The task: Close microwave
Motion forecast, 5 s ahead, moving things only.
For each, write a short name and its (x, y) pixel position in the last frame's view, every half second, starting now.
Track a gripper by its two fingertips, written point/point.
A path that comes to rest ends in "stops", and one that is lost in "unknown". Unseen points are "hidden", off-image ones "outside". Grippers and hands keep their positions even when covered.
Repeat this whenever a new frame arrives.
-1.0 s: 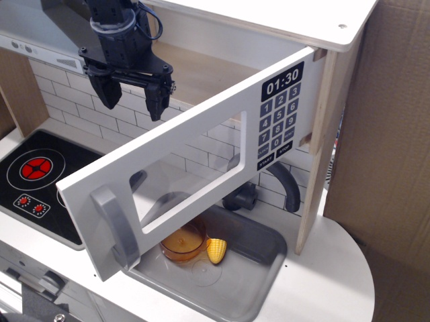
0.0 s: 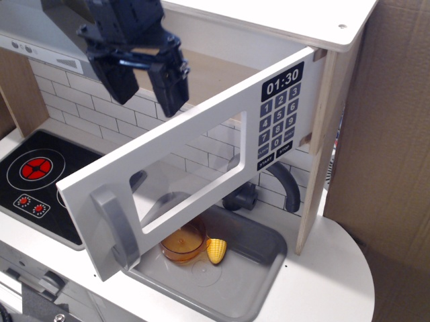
white microwave door: (197, 160) (195, 157) (188, 141) (183, 110) (184, 101) (184, 101) (184, 101) (192, 83) (203, 66) (206, 62) (206, 62)
black robot gripper: (123, 104)/(169, 117) (143, 100)/(194, 111) (143, 101)/(190, 118) (121, 77)/(167, 99) (92, 57)/(146, 85) (117, 128)/(181, 151) (142, 150)/(196, 162) (151, 119)/(199, 134) (159, 93)/(201, 108) (154, 104)/(198, 118) (146, 131)/(194, 142)

